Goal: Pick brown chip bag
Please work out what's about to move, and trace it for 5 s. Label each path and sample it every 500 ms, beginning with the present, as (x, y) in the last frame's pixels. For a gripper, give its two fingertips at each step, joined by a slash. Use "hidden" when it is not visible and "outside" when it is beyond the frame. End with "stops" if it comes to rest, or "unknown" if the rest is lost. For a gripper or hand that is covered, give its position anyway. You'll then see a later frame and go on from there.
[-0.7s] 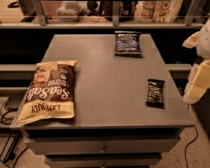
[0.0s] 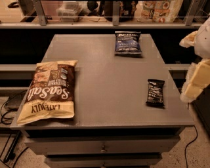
brown chip bag: (50, 92) (50, 92) (50, 92) (50, 92) (50, 92) (50, 92) (50, 92) (50, 92) (49, 92) (44, 90) (42, 86)
robot gripper with yellow fingers: (186, 99)/(181, 43) (160, 99)/(158, 46) (135, 100)/(134, 48) (110, 102)/(112, 52) (90, 107)/(95, 58) (73, 111)/(81, 62) (66, 112)/(73, 65) (61, 113)/(69, 69) (52, 117)/(62, 76) (48, 114)/(59, 80) (47, 103)/(57, 84)

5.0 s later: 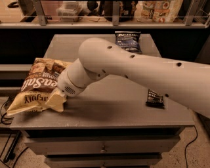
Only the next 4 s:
brown chip bag: (42, 86) (43, 84) (43, 83) (43, 83) (43, 83) (40, 77) (35, 70) (30, 63) (24, 55)
robot gripper with yellow fingers: (47, 103)/(57, 84) (49, 100)/(57, 86) (51, 96)/(56, 88) (51, 96)/(56, 88) (51, 96)/(56, 88) (48, 83)/(53, 74) (44, 72)/(49, 63) (39, 64)/(44, 55) (34, 55)/(39, 46)

